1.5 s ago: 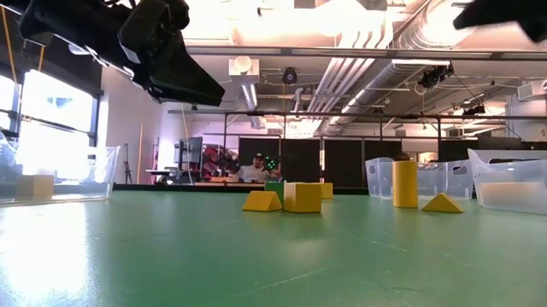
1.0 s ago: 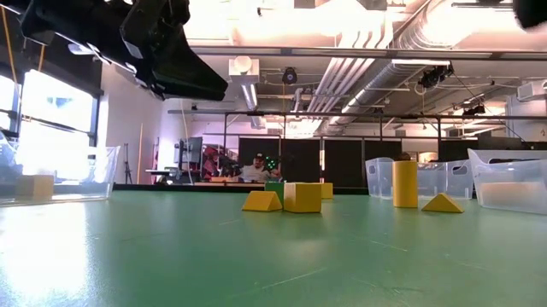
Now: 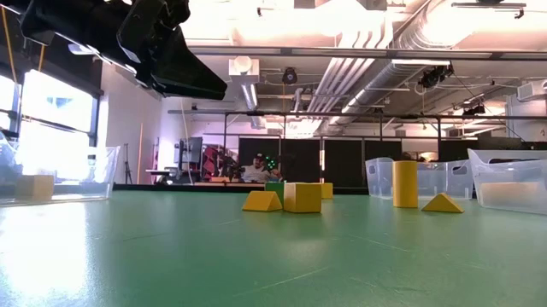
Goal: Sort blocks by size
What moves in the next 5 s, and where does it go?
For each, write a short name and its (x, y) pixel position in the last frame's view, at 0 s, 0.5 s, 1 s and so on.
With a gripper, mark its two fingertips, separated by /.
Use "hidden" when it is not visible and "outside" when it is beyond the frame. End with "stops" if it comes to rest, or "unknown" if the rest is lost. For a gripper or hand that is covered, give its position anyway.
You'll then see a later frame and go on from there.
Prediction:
dark blue cube: hidden hidden hidden hidden hidden (238, 8) (236, 21) (233, 33) (221, 46) (159, 62) (73, 118)
robot's left gripper: (224, 95)/(225, 88) (224, 95)/(225, 89) (224, 94)/(225, 88) (229, 61)/(227, 54) outside outside/(227, 4) (262, 5)/(255, 27) (251, 13)/(248, 27) (245, 30)/(243, 40) (175, 48)/(171, 52) (70, 131)/(71, 132)
robot's right gripper: outside outside outside outside/(486, 28) outside outside/(222, 11) (222, 12)/(222, 36) (222, 6)/(223, 31) (221, 33)/(224, 68) (223, 63)/(232, 91) (223, 62)/(232, 90)

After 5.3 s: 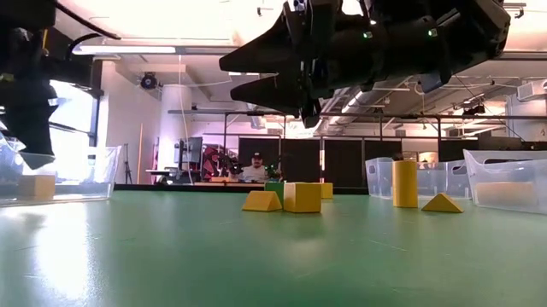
dark blue cube: (37, 155) (41, 186) stops
robot's left gripper: (47, 156)/(48, 159) (65, 149)/(72, 153) (124, 114)/(135, 112) (182, 93)/(189, 93) (240, 138)/(247, 135) (273, 149)/(282, 140) (274, 148)/(283, 139) (275, 149)/(283, 140) (274, 150)/(283, 140) (273, 152)/(281, 144) (221, 120)/(228, 114)
robot's right gripper: (223, 64)/(232, 91) (224, 67)/(233, 94) (224, 67)/(233, 94) (224, 67)/(232, 94) (249, 37)/(257, 59) (297, 129)/(311, 137) (285, 155)/(300, 159) (283, 178)/(298, 178) (286, 184)/(299, 184) (283, 185)/(292, 183) (265, 98)/(273, 105)

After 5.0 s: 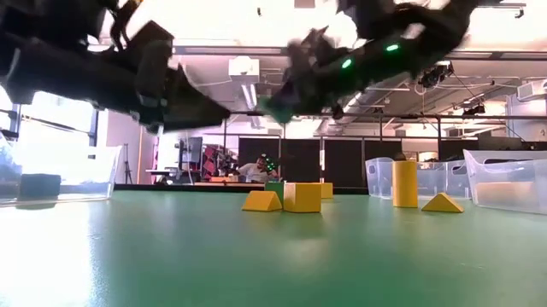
green cylinder: (275, 107) (257, 12) (261, 9) (265, 7) (260, 41) (253, 126) (256, 159) (259, 163) (287, 139) (322, 110) (356, 80)
robot's left gripper: (221, 120)/(228, 114) (275, 72)/(280, 62) (274, 21)/(275, 1) (273, 16)/(273, 3) (275, 56)/(276, 50) (258, 150)/(260, 150) (253, 182)/(254, 183) stops
robot's right gripper: (265, 98)/(273, 105) outside/(253, 6) outside outside (250, 24)/(253, 38) (261, 99)/(268, 109) (245, 118)/(254, 123) (249, 138)/(258, 141) (251, 140)/(258, 142) (254, 150)/(259, 150) (334, 75)/(337, 75)

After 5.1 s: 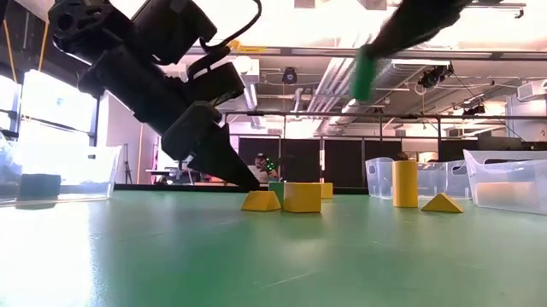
green cylinder: (363, 74) (470, 94) (537, 131) (545, 177) (542, 182) stops
yellow triangular block: (443, 204) (443, 204) (443, 204) (443, 204) (443, 204) (443, 204) (443, 204) (443, 204) (443, 204) (443, 204) (409, 167)
robot's left gripper: (253, 183)/(255, 186) (253, 182)/(255, 185) (253, 182)/(255, 185) (254, 182)/(256, 185) (254, 182)/(256, 185) (255, 175)/(257, 177) (260, 120)/(262, 116) (254, 103)/(256, 98) (250, 108)/(252, 105) stops
robot's right gripper: (367, 58)/(369, 61) (515, 89)/(517, 90) (541, 116)/(545, 116) outside (524, 157)/(533, 158) (519, 154)/(528, 155) (496, 130)/(504, 133) (430, 64)/(426, 76) (425, 177)/(431, 177) (435, 217)/(441, 213) (438, 188)/(436, 191)

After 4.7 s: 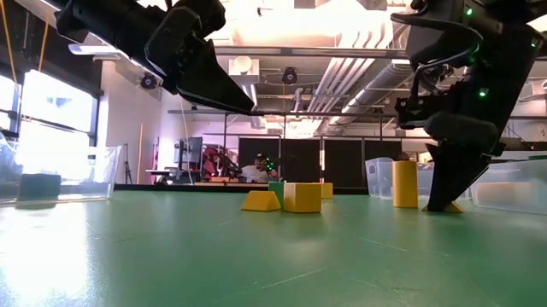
yellow triangular block: (443, 204) (387, 143) (367, 123) (398, 165) (417, 191) stops
robot's left gripper: (249, 110)/(251, 107) (248, 111)/(250, 108) (247, 113)/(248, 110) (246, 112)/(247, 108) (246, 112)/(247, 108) (244, 115)/(245, 112) (244, 115)/(245, 112) (253, 138)/(255, 137) (280, 156)/(287, 155) (280, 191)/(292, 192) (288, 194)/(294, 195)
robot's right gripper: (438, 218)/(442, 216) (397, 127)/(390, 135) (356, 137)/(359, 136) (389, 157)/(399, 155) (400, 168)/(410, 165) (390, 151)/(397, 144) (389, 89)/(397, 93) (368, 70)/(375, 80) (303, 70)/(313, 75) stops

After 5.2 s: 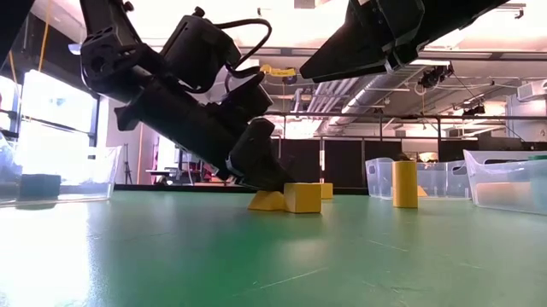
small green cube: hidden (284, 145) (254, 123) (197, 97) (121, 116) (70, 131) (44, 144) (27, 161) (10, 177) (3, 185) (2, 186)
robot's left gripper: (288, 192)/(294, 193) (286, 151)/(292, 152) (266, 101)/(273, 103) (196, 89)/(201, 93) (121, 104)/(126, 108) (56, 136)/(59, 141) (58, 116)/(62, 113) (56, 123)/(60, 119) (20, 144)/(26, 143) (2, 153)/(10, 154) (12, 144)/(22, 142)

